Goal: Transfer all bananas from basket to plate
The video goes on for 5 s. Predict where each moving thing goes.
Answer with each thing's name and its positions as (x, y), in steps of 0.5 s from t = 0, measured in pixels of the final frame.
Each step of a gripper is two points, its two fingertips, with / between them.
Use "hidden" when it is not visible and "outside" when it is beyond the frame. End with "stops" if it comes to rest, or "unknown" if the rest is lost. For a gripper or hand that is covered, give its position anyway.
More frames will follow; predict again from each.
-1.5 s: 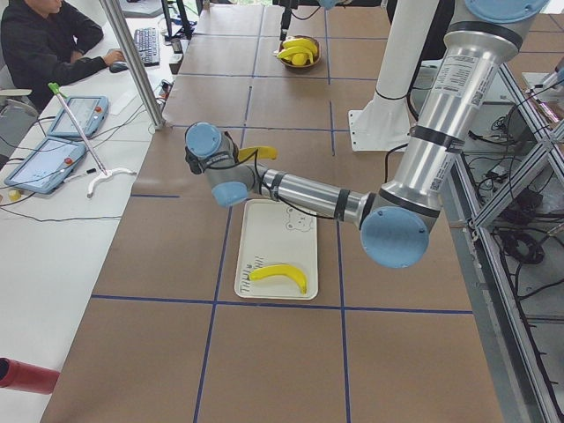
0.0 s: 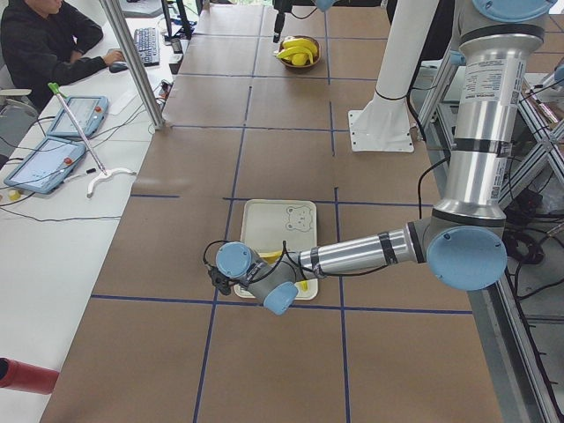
yellow banana: (301, 45) (301, 45) (301, 45) (301, 45) (301, 45) (301, 45) (301, 45) (301, 45) (300, 44) (298, 41) (293, 32)
robot's left gripper: (259, 270)/(250, 257) (262, 271)/(247, 248) (249, 238)/(239, 213) (237, 218)/(228, 192) (237, 210)/(229, 184) (240, 199)/(232, 173) (239, 197)/(232, 172) (239, 197)/(232, 171) (239, 197)/(232, 172) (239, 196)/(231, 171) (238, 192)/(230, 167)
robot's right gripper: (275, 44)/(277, 42) (274, 42)/(276, 39) (281, 37)/(283, 33) (294, 36)/(296, 29) (303, 39)/(303, 30) (306, 44)/(306, 34) (307, 47)/(306, 38) (307, 49)/(306, 39) (306, 49)/(306, 42) (305, 46)/(305, 42) (302, 33)/(302, 29)

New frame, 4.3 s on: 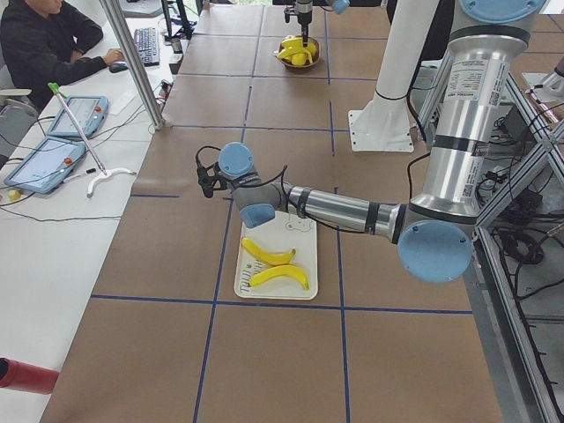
yellow banana: (300, 44) (295, 35) (290, 26) (283, 24) (275, 30) (285, 50) (295, 65) (296, 66) (297, 67) stops
robot's left gripper: (239, 196)/(231, 171) (238, 194)/(231, 169) (235, 182)/(227, 157) (243, 152)/(234, 128) (260, 115)/(251, 92) (269, 91)/(259, 69) (280, 79)/(270, 57) (285, 72)/(276, 50) (290, 73)/(282, 52) (292, 73)/(286, 54) (291, 69)/(288, 58)
robot's right gripper: (305, 48)/(305, 43) (303, 38)/(303, 35) (298, 24)/(298, 22) (285, 24)/(285, 23) (279, 30)/(279, 31) (289, 53)/(288, 54) (298, 63)/(297, 64) (301, 68)/(300, 69) stops

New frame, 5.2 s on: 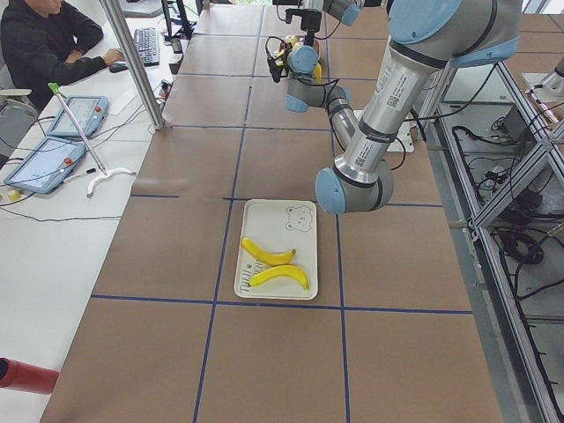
yellow banana: (302, 66) (287, 93) (276, 126) (275, 173) (274, 221) (281, 233) stops
robot's left gripper: (290, 69)/(287, 60) (280, 79)/(277, 71) (260, 131)/(257, 123) (256, 195)/(254, 187) (261, 230)/(259, 221) (270, 234)/(268, 226) (278, 238)/(274, 220) (278, 212)/(276, 190) (274, 194)/(271, 172) stops
robot's right gripper: (306, 64)/(304, 66) (306, 57)/(304, 60) (298, 47)/(297, 51) (293, 45)/(293, 48) (289, 45)/(291, 45) (289, 45)/(291, 45) (289, 46)/(291, 45) (290, 45)/(291, 42) (290, 41)/(287, 35) (288, 43)/(285, 37) (293, 47)/(290, 44)

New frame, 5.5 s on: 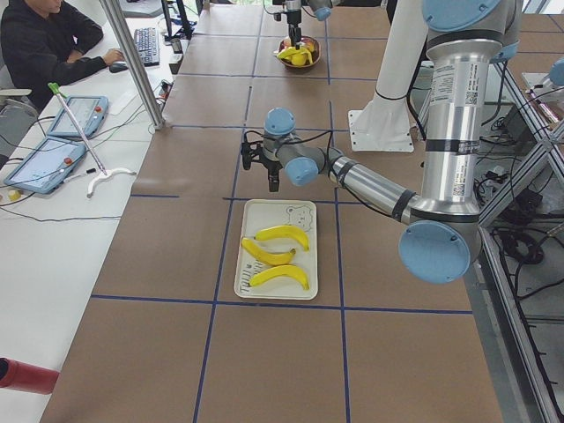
yellow banana: (294, 53) (295, 52) (297, 51) (298, 50) (288, 44) (280, 44) (285, 61) (289, 77) (290, 82) stops
robot's left gripper: (272, 190)/(270, 168) (272, 190)/(270, 168) (271, 190)/(270, 168) (271, 189)/(270, 167) (270, 185)/(269, 163) (265, 171)/(263, 149) (265, 137)/(260, 115) (270, 111)/(265, 88) (279, 96)/(274, 74) (283, 94)/(278, 73) (285, 93)/(282, 73)
robot's right gripper: (298, 51)/(293, 48) (299, 53)/(295, 50) (299, 54)/(296, 52) (301, 53)/(299, 52) (298, 41)/(296, 41) (280, 44)/(279, 45) (276, 62)/(276, 63) (288, 78)/(287, 79) (295, 85)/(294, 87) stops

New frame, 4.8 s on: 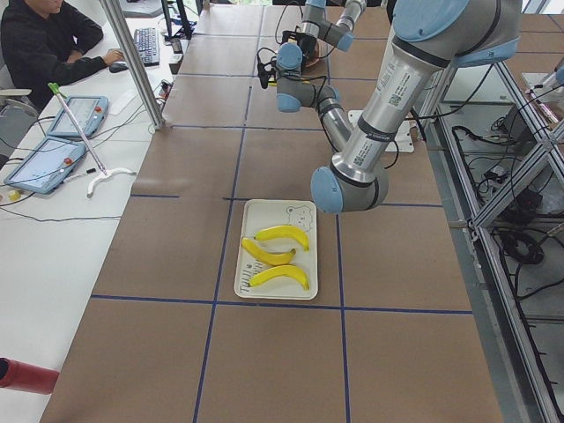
yellow banana: (290, 82) (290, 82) (290, 83) (284, 97) (281, 129) (280, 172) (279, 209) (280, 213) (282, 216) hidden hidden
robot's left gripper: (285, 93)/(281, 73) (285, 88)/(283, 77) (286, 87)/(284, 79) (278, 93)/(277, 85) (265, 136)/(263, 129) (264, 190)/(263, 183) (269, 213)/(267, 204) (270, 212)/(266, 192) (249, 212)/(251, 191) (223, 257)/(232, 232) (228, 293)/(235, 262)
robot's right gripper: (296, 85)/(295, 87) (296, 85)/(296, 87) (298, 80)/(296, 84) (298, 76)/(296, 82) (289, 69)/(289, 73) (276, 54)/(278, 57) (274, 52)/(276, 54) (268, 47)/(269, 45) (259, 27)/(256, 20) (262, 8)/(259, 3) (270, 3)/outside

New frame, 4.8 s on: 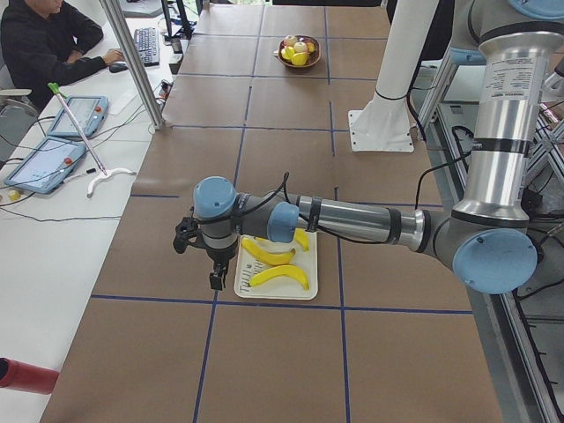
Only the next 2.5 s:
robot's left gripper: (222, 284)/(231, 254) (244, 295)/(249, 263) (252, 300)/(255, 267) (248, 300)/(252, 267) (243, 299)/(246, 266) (240, 298)/(244, 266)
robot's right gripper: (267, 3)/outside (272, 5)/outside (276, 6)/(276, 0) (279, 0)/outside (285, 0)/outside (285, 1)/outside

